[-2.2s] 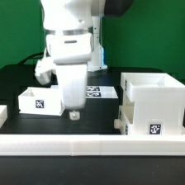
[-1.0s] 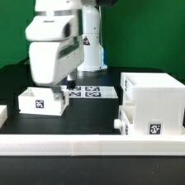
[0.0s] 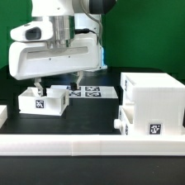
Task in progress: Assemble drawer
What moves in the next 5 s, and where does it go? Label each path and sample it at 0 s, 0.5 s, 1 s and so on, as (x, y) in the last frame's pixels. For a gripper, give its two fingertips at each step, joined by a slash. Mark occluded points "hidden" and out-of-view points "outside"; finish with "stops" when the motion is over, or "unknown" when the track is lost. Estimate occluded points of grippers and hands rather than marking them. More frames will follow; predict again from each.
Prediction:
small white drawer with knob: (44, 101) (44, 101) (44, 101) (44, 101) (44, 101) (47, 102) (54, 99) (61, 91) (67, 85) (72, 89) (80, 93)
gripper: (45, 95)/(71, 91) (45, 91)/(72, 89) (47, 90)/(75, 89) (52, 98)/(78, 97) (56, 104)/(81, 103) (64, 104)/(74, 104) (71, 104)/(73, 104) (83, 95)/(85, 95) (85, 84)/(86, 83) (85, 86)/(86, 86) (85, 90)/(86, 89)

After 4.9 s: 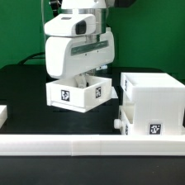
small white drawer with knob: (79, 92) (84, 94) (94, 97) (96, 101) (99, 103) (103, 104) (105, 105) (106, 106) (111, 105) (111, 107) (111, 108)
gripper: (85, 90)/(86, 90) (83, 91)/(84, 90) (83, 93)/(83, 92) (85, 97)/(85, 97) (86, 99)/(86, 98) (91, 100)/(91, 100) (92, 101)/(92, 100) (93, 102)/(92, 101) (97, 101)/(97, 100) (99, 103)/(99, 102) (98, 103)/(97, 101)

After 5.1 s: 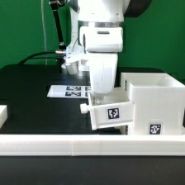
small white drawer with knob: (111, 108) (111, 108) (111, 108) (111, 108) (112, 108) (117, 106) (121, 104) (123, 105) (124, 105) (129, 105) (143, 105)
gripper: (98, 104)/(97, 98) (101, 94)/(99, 85) (79, 76)/(79, 69) (56, 98)/(57, 87) (70, 114)/(69, 101) (82, 112)/(82, 99) (95, 112)/(95, 99) (81, 113)/(82, 100) (91, 110)/(88, 96) (97, 109)/(94, 96) (117, 110)/(109, 96)

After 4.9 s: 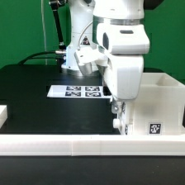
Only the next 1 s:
small white drawer with knob: (142, 105) (146, 103) (147, 103)
gripper: (114, 109)/(107, 95) (118, 110)/(111, 96) (120, 109)/(112, 95)

